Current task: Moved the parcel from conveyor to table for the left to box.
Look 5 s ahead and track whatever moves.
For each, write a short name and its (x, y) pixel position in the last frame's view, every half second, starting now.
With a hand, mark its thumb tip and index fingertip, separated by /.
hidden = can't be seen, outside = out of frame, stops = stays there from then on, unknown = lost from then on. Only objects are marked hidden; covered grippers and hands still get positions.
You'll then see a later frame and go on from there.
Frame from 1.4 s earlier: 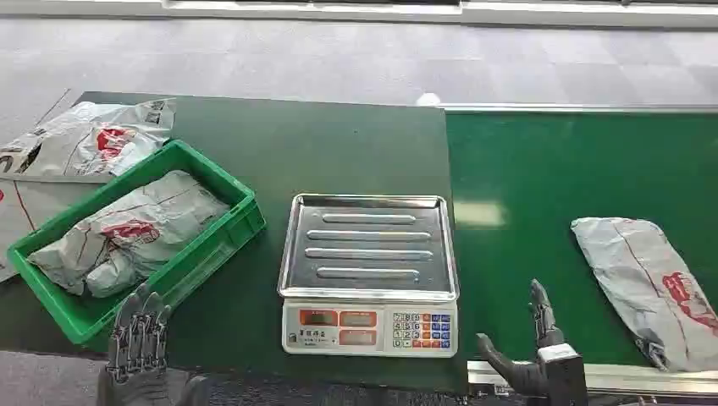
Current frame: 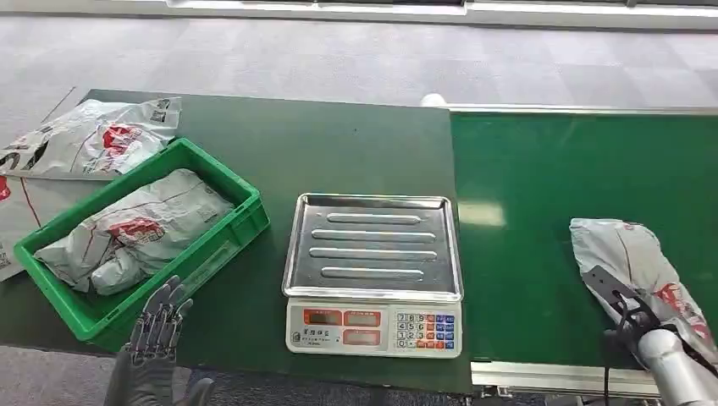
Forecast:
grey plastic parcel with red print: (641, 293) (638, 290) (636, 288) (639, 260) (595, 159) (334, 183) (333, 204) (333, 226) (332, 239) (330, 239) (326, 229)
flat grey plastic parcel with red print: hidden hidden hidden hidden hidden (714, 226) (711, 232) (708, 237) (703, 242) (700, 247) (696, 255)
left robot hand: (208, 381)/(173, 279) (204, 379)/(166, 280) (200, 377)/(158, 281) (195, 372)/(147, 282) (191, 361)/(131, 280) (204, 351)/(154, 260) (217, 327)/(164, 239) (230, 304)/(175, 217) (280, 256)/(250, 169) (378, 280)/(371, 205) (381, 269)/(379, 232)
right robot hand: (609, 334)/(666, 301) (612, 324)/(662, 297) (614, 313)/(657, 293) (618, 282)/(654, 265) (575, 196)/(602, 172) (367, 220)/(385, 185) (398, 235)/(436, 176) (429, 251)/(487, 166) (588, 252)/(714, 240) (578, 249)/(699, 233) (543, 244)/(674, 215)

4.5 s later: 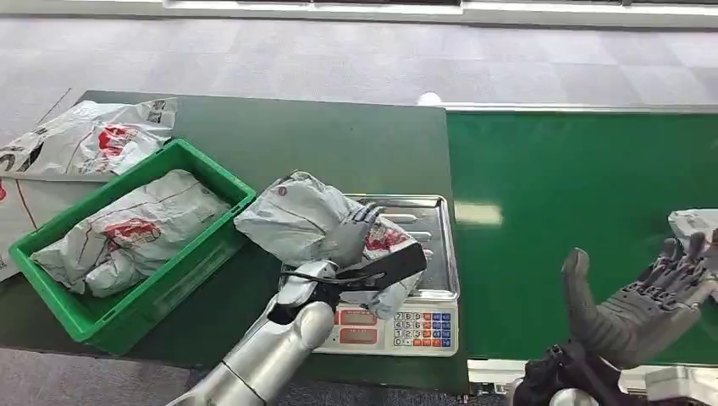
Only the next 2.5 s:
grey plastic parcel with red print: (330, 239) (326, 229) (253, 158) (204, 156) (171, 198) (139, 241)
flat grey plastic parcel with red print: (700, 247) (696, 255) (692, 261) (690, 266) (687, 271) (685, 276)
left robot hand: (378, 280)/(371, 205) (381, 269)/(379, 232) (301, 185)/(270, 149) (234, 157)/(181, 111) (174, 167)/(106, 104) (115, 177)/(31, 97)
right robot hand: (578, 249)/(699, 233) (543, 244)/(674, 215) (544, 258)/(676, 231) (543, 266)/(673, 239) (540, 271)/(668, 242) (538, 276)/(663, 246)

